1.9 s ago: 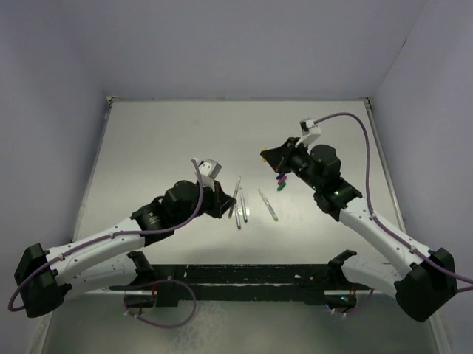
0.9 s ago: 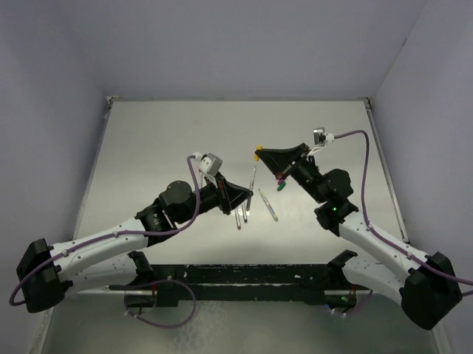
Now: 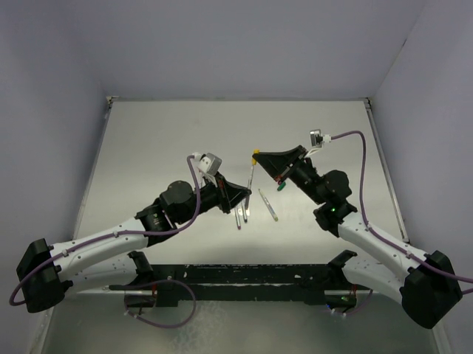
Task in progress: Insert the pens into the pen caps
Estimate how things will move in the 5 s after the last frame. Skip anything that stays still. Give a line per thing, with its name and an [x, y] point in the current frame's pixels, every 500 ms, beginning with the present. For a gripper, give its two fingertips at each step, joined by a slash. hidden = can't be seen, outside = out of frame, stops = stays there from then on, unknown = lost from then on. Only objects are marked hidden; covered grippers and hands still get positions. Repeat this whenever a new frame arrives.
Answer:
white pen with yellow end: [250, 187] [249, 187] [247, 186] [245, 185] [240, 182] [235, 177] [222, 186] [208, 175] [212, 175] [212, 180] [208, 181]
yellow pen cap: [255, 157] [253, 160] [251, 163] [247, 165] [242, 163] [237, 157] [225, 169] [208, 158] [214, 161] [215, 166] hidden
robot's left gripper: [250, 190]/[250, 190] [250, 189]/[250, 189] [248, 187]/[248, 187] [246, 186]/[246, 186] [241, 181]/[241, 181] [237, 182]/[237, 182] [222, 189]/[222, 189] [208, 177]/[208, 177] [213, 178]/[213, 178] [210, 182]/[211, 182] [206, 182]/[209, 182]
robot's right gripper: [255, 154]/[255, 154] [252, 157]/[252, 157] [250, 160]/[250, 160] [245, 166]/[245, 166] [241, 163]/[241, 163] [237, 163]/[238, 162] [247, 162]/[257, 161] [262, 177]/[272, 177] [263, 180]/[273, 181] [262, 183]/[272, 183] [259, 186]/[268, 186]

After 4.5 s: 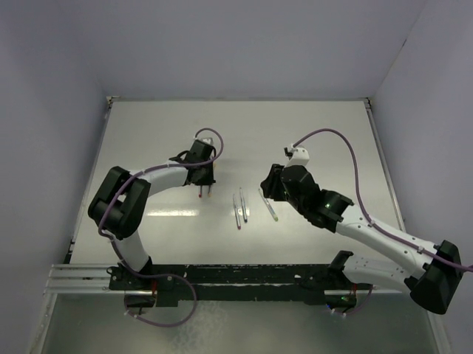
white pen with magenta end: [236, 211] [236, 211] [236, 211] [236, 211] [236, 211] [236, 211] [236, 211] [229, 205] [229, 194] [229, 186] [228, 187]
robot's left gripper: [210, 182]/[211, 182] [206, 182]/[209, 182] [205, 171]/[209, 171] [192, 187]/[196, 186] [195, 203]/[200, 203] [204, 210]/[209, 211] [206, 211]/[210, 212] [209, 210]/[215, 211] [224, 201]/[230, 203] [230, 196]/[236, 199] [232, 192]/[235, 193]
robot's right gripper: [262, 183]/[272, 183] [259, 186]/[268, 186] [254, 192]/[261, 191] [237, 199]/[241, 198] [233, 201]/[237, 199] [234, 204]/[238, 203] [235, 205]/[235, 205] [227, 200]/[227, 200] [224, 178]/[224, 178] stops

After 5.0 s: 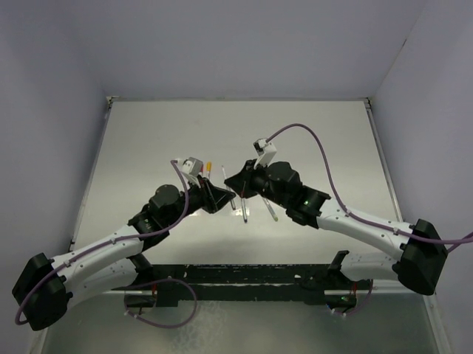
white pen with magenta end: [228, 187] [225, 189] [222, 199] [225, 203] stops
robot's left gripper: [232, 192]/[235, 193] [230, 194]/[230, 194] [224, 204]/[224, 204] [227, 208]/[227, 208] stops
robot's right gripper: [227, 180]/[227, 180] [226, 180]/[234, 178] [276, 170]/[286, 174] [284, 174]/[291, 177] [283, 175]/[289, 177] [283, 177]/[289, 178] [282, 177]/[287, 178] [283, 179]/[288, 180] [284, 177]/[287, 178] [285, 178]/[287, 179] [288, 179]/[288, 179]

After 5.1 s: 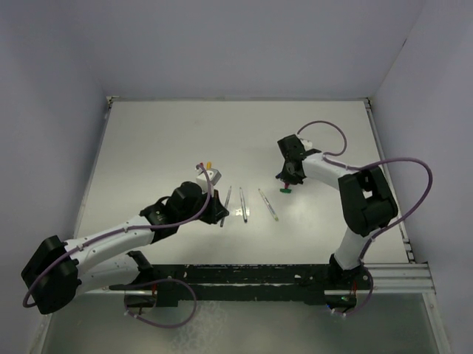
white pen with magenta end: [226, 206] [228, 206] [235, 207] [240, 202] [243, 197] stops
magenta pen cap: [287, 184] [293, 175] [284, 168] [268, 160] [257, 159] [251, 161] [249, 164] stops
robot's left gripper: [227, 212]/[227, 212] [228, 212]/[228, 212] [237, 214]/[237, 214] [241, 206]/[241, 206] [246, 203]/[246, 203] [250, 199]/[250, 199] [250, 198]/[250, 198] stops
robot's right gripper: [289, 181]/[289, 181] [297, 169]/[297, 169] [291, 162]/[291, 162] [265, 159]/[265, 159] [257, 151]/[257, 151] [252, 158]/[252, 158] [250, 160]/[250, 160] stops

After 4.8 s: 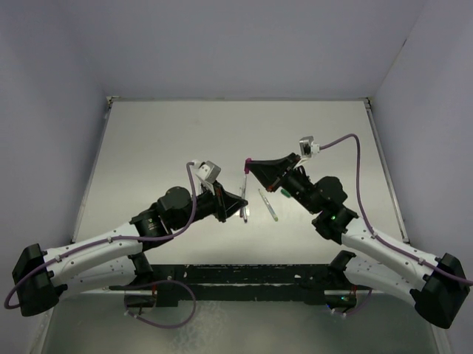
white pen with magenta end: [243, 195] [243, 195] [242, 195] [237, 194] [231, 193] [227, 187] [228, 180] [220, 178] [218, 179] [220, 180] [221, 182]
magenta pen cap: [247, 166] [247, 167] [244, 176] [239, 175] [232, 174] [228, 169] [230, 162] [221, 161] hidden hidden [225, 169]
robot's left gripper: [246, 200]/[246, 200] [246, 200]/[246, 200] [245, 199]/[245, 199] [240, 197]/[240, 197] [232, 194]/[232, 194] [230, 189]/[230, 189] [230, 187]/[230, 187] [218, 179]/[219, 179] [219, 185]/[221, 185] [217, 184]/[220, 184] [215, 183]/[220, 183]
robot's right gripper: [248, 162]/[248, 162] [247, 164]/[247, 164] [244, 174]/[244, 174] [238, 175]/[238, 175] [229, 176]/[229, 176] [227, 174]/[231, 173] [260, 171]/[269, 171] [263, 191]/[270, 190] [261, 192]/[267, 191] [249, 189]/[253, 188] [245, 195]/[251, 194]

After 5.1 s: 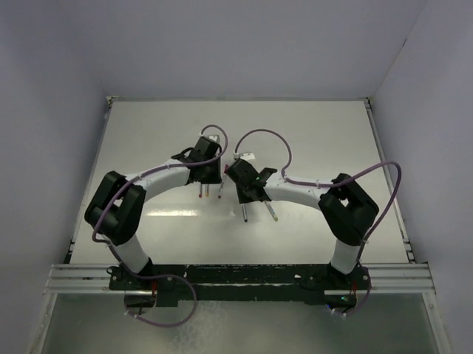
white pen with blue end: [243, 205] [243, 204] [242, 200] [241, 192] [240, 184] [237, 180] [232, 186] [229, 196] [227, 201] stops
robot's left gripper: [215, 181]/[220, 181] [212, 179]/[217, 179] [211, 189]/[217, 189] [234, 185]/[238, 188] [241, 187]/[246, 190] [242, 185]/[242, 185] [235, 193]/[235, 193] [230, 205]/[230, 205] [228, 208]/[228, 208] stops
robot's right gripper: [244, 197]/[251, 196] [239, 198]/[243, 197] [241, 190]/[241, 190] [243, 174]/[243, 174] [240, 171]/[240, 171] [237, 174]/[245, 173] [265, 150]/[279, 154] [273, 165]/[284, 168] [278, 169]/[287, 173] [276, 171]/[285, 175] [279, 172]/[283, 174]

